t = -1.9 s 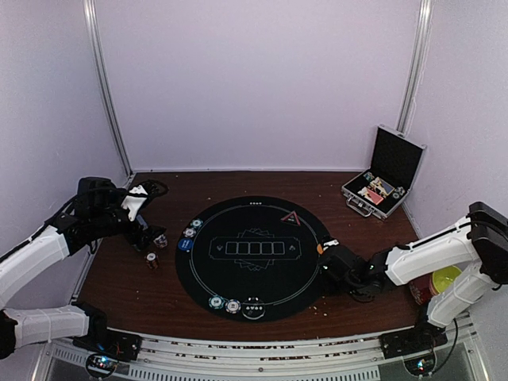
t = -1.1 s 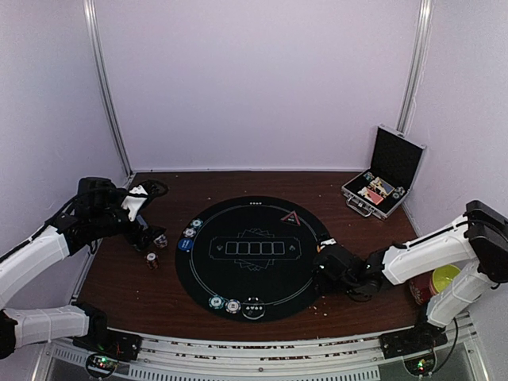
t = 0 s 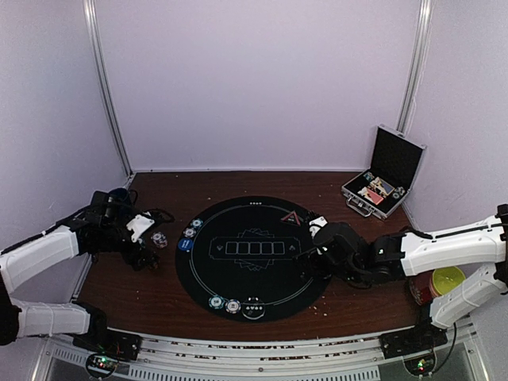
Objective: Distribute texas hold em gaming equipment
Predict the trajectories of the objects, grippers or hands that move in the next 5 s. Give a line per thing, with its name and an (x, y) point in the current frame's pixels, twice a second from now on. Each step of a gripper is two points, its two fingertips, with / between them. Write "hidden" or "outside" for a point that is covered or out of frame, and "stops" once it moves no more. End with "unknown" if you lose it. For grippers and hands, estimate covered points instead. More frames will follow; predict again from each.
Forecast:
red and black poker chip: hidden (151, 257) (151, 257) (152, 256) (151, 250) (149, 243) (164, 207) (193, 201) (208, 204) hidden hidden
left gripper: (144, 268)/(157, 260) (146, 270)/(157, 261) (147, 267)/(157, 260) (148, 264)/(156, 258) (147, 257)/(155, 251) (146, 250)/(154, 244) (160, 214)/(168, 209) (189, 207)/(198, 202) (205, 211)/(213, 206) (205, 216)/(213, 211) (203, 219)/(212, 213)

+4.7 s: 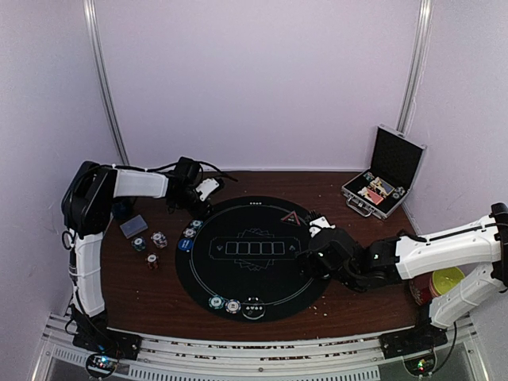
left gripper: (203, 217)/(212, 212) (202, 220)/(211, 214) (202, 220)/(211, 214) (201, 221)/(210, 214) (199, 225)/(213, 214) (183, 199)/(198, 188) (151, 261)/(167, 250) (144, 270)/(158, 262) (145, 270)/(158, 260) (147, 266)/(157, 259) (148, 265)/(157, 259)
right gripper: (302, 275)/(295, 255) (302, 275)/(295, 255) (302, 275)/(295, 255) (302, 275)/(295, 255) (302, 275)/(295, 255) (302, 275)/(295, 256) (299, 282)/(292, 262) stops

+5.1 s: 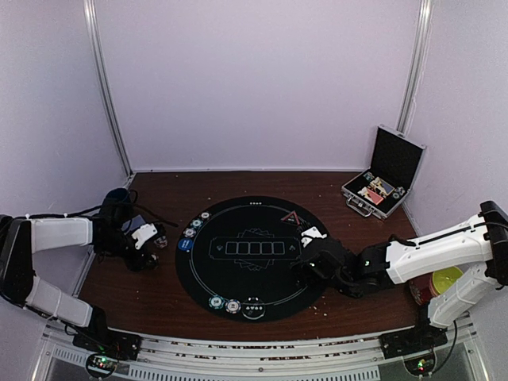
red and black poker chip: (152, 258) (152, 257) (151, 252) (167, 269) (188, 283) (199, 289) (201, 291) (203, 292) (203, 294) stops
left gripper: (148, 265)/(157, 259) (149, 264)/(157, 259) (148, 260)/(156, 253) (165, 276)/(173, 268) (185, 289)/(193, 281) (196, 295)/(204, 286) (198, 297)/(206, 288) (200, 298)/(208, 290) (199, 301)/(210, 291) (197, 304)/(211, 293) (184, 296)/(198, 285)

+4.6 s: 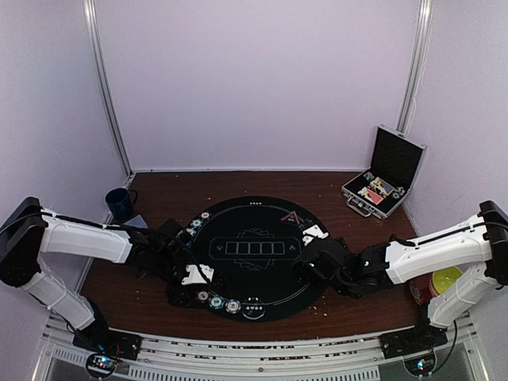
red and black poker chip: hidden hidden hidden (152, 261) (152, 261) (152, 261) (152, 259) (169, 249) (204, 240) (268, 269) (301, 277)
left gripper: (196, 305)/(211, 293) (179, 294)/(194, 282) (163, 282)/(176, 272) (146, 271)/(158, 261) (148, 271)/(158, 261) (149, 269)/(158, 261) (150, 266)/(158, 259) (166, 256)/(174, 249) (201, 247)/(209, 239) (264, 275)/(272, 266) (297, 284)/(306, 275)
right gripper: (300, 282)/(293, 264) (300, 282)/(293, 263) (300, 281)/(293, 263) (300, 281)/(293, 263) (300, 281)/(293, 263) (300, 281)/(293, 263) (300, 281)/(293, 263) (306, 277)/(300, 257) (319, 266)/(315, 245) (343, 245)/(343, 217) (361, 236)/(364, 208)

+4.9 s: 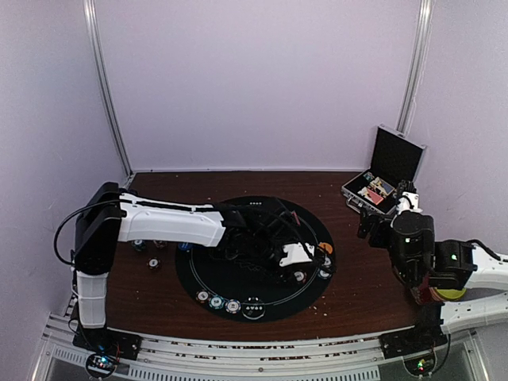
red and black poker chip: (299, 277) (312, 279) (316, 281) (318, 283) stops
left gripper: (295, 283)/(304, 275) (308, 285)/(317, 276) (312, 287)/(321, 279) (314, 289)/(322, 281) (312, 294)/(324, 281) (261, 254)/(275, 242) (190, 210)/(207, 198) (126, 212)/(145, 201) (122, 222)/(140, 214) (121, 231)/(137, 224) (124, 236)/(138, 225)
right gripper: (360, 236)/(363, 208) (367, 235)/(372, 207) (370, 236)/(374, 207) (370, 236)/(374, 207) (370, 237)/(374, 207) (342, 247)/(342, 221) (307, 260)/(302, 238) (293, 272)/(286, 249) (294, 276)/(287, 254) (294, 279)/(287, 257) (292, 280)/(284, 257)

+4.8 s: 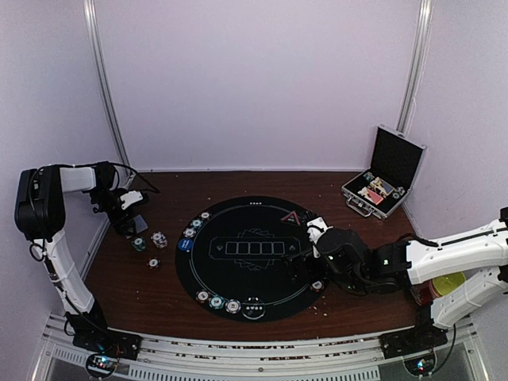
left gripper: (124, 236)/(138, 225) (125, 236)/(138, 225) (125, 237)/(137, 226) (127, 237)/(137, 227) (130, 237)/(137, 227) (133, 233)/(138, 224) (134, 228)/(139, 220) (132, 229)/(137, 221) (131, 232)/(137, 225) (130, 235)/(138, 226) (130, 237)/(139, 227)
right gripper: (292, 279)/(284, 257) (292, 280)/(284, 258) (292, 280)/(284, 258) (292, 281)/(284, 258) (290, 281)/(282, 258) (276, 278)/(268, 256) (255, 273)/(248, 252) (254, 273)/(245, 252) (261, 276)/(253, 255) stops

